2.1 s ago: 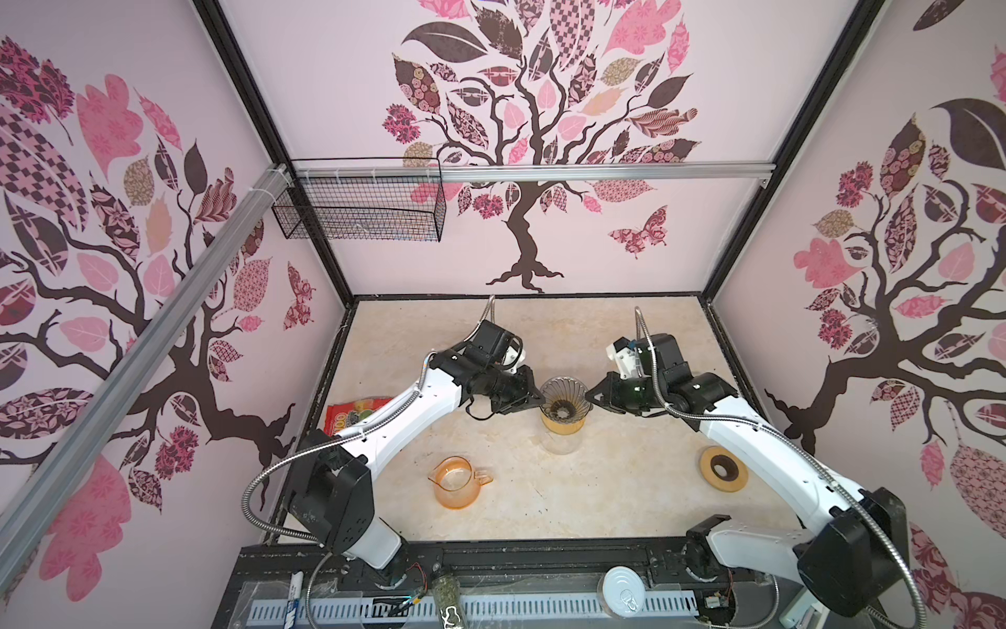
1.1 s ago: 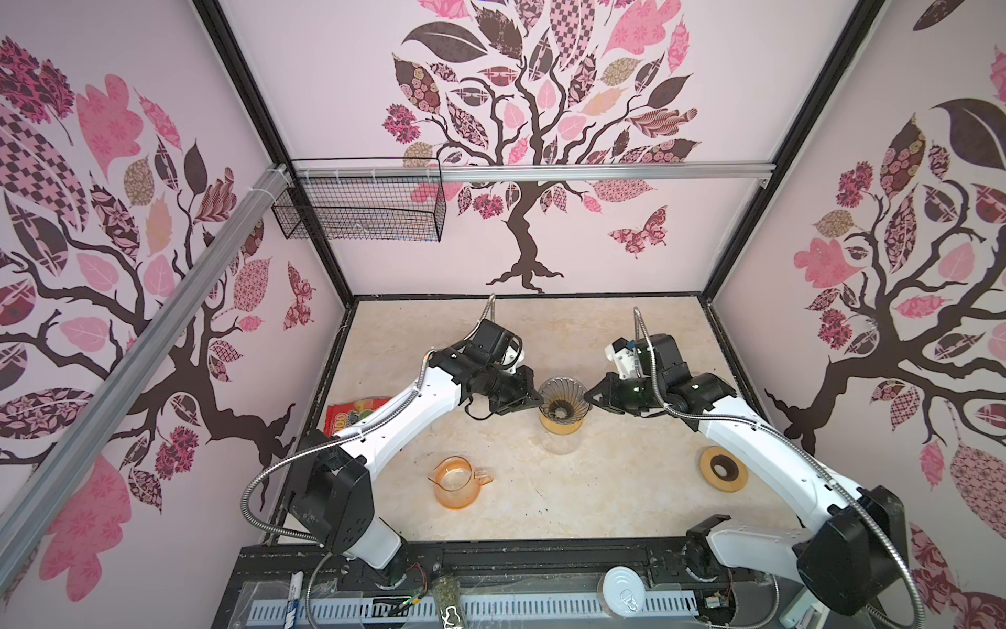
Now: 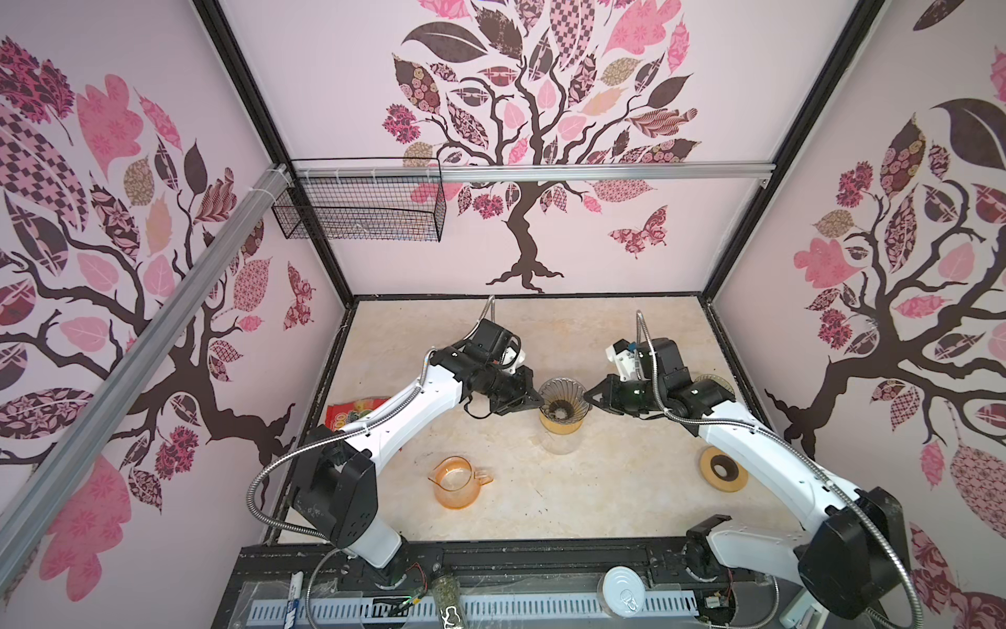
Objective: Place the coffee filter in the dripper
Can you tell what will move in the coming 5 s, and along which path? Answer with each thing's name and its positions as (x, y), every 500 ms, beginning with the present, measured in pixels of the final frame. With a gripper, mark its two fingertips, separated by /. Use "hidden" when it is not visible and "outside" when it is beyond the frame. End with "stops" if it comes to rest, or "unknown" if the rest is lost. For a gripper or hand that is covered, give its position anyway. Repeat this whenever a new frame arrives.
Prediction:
left gripper: (544, 403)/(544, 398) (545, 404)/(545, 399) (549, 395)/(549, 391) (549, 390)/(549, 385) (549, 388)/(549, 384) (541, 384)/(545, 376) (531, 381)/(541, 374) (518, 377)/(530, 370) (503, 371)/(515, 364) (490, 368)/(509, 362) (487, 366)/(506, 360)
right gripper: (583, 395)/(585, 399) (583, 393)/(585, 398) (587, 384)/(588, 389) (586, 379)/(588, 384) (582, 379)/(583, 384) (582, 379)/(583, 384) (582, 382)/(584, 387) (582, 372)/(585, 377) (582, 352)/(585, 358) (604, 371)/(605, 377) (604, 381)/(605, 387)

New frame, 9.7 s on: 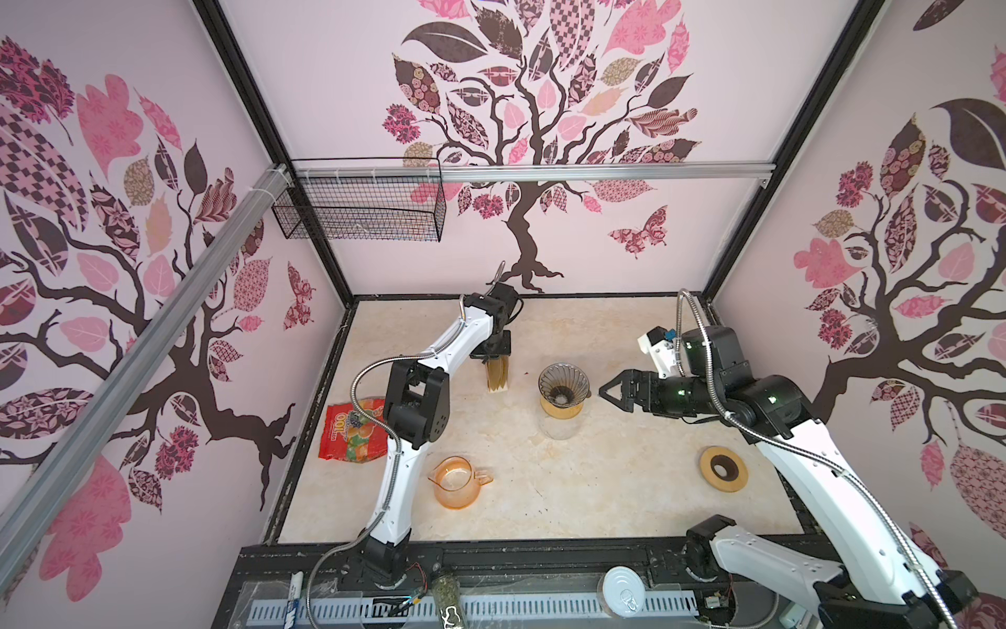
brown paper coffee filter: (497, 366) (497, 366) (497, 365) (496, 361) (498, 357) (514, 359) (537, 370) (550, 379) (563, 388) stops
left gripper: (492, 360)/(505, 359) (494, 355)/(501, 354) (493, 352)/(498, 351) (489, 346)/(494, 344) (486, 344)/(490, 340) (498, 351)/(501, 346) (522, 359)/(525, 354) (537, 368)/(540, 364) (552, 377)/(555, 374) stops
right gripper: (599, 388)/(600, 395) (599, 390)/(600, 396) (599, 389)/(600, 395) (598, 381)/(599, 387) (601, 354)/(602, 361) (608, 322)/(609, 329) (606, 310)/(606, 316) (594, 343)/(595, 349) (582, 376)/(583, 382) (577, 380)/(579, 386) (573, 380)/(577, 387)

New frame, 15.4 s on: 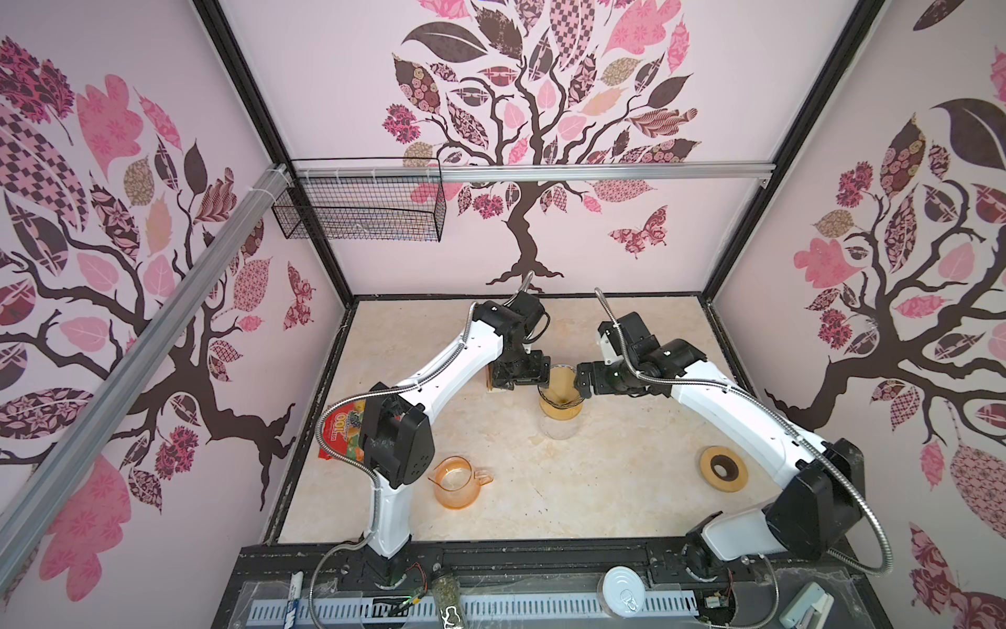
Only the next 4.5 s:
left gripper: (544, 387)/(549, 377) (545, 387)/(550, 374) (550, 385)/(552, 366) (560, 379)/(555, 357) (564, 370)/(556, 345) (564, 367)/(556, 342) (561, 362)/(552, 335) (539, 376)/(531, 348) (459, 431)/(478, 399) (419, 472)/(453, 434)
right gripper: (574, 379)/(577, 385) (580, 377)/(582, 385) (580, 385)/(582, 392) (580, 385)/(582, 392) (578, 385)/(579, 391) (573, 379)/(576, 386) (569, 366)/(572, 374) (577, 357)/(579, 364) (585, 365)/(586, 371) (591, 376)/(592, 383)

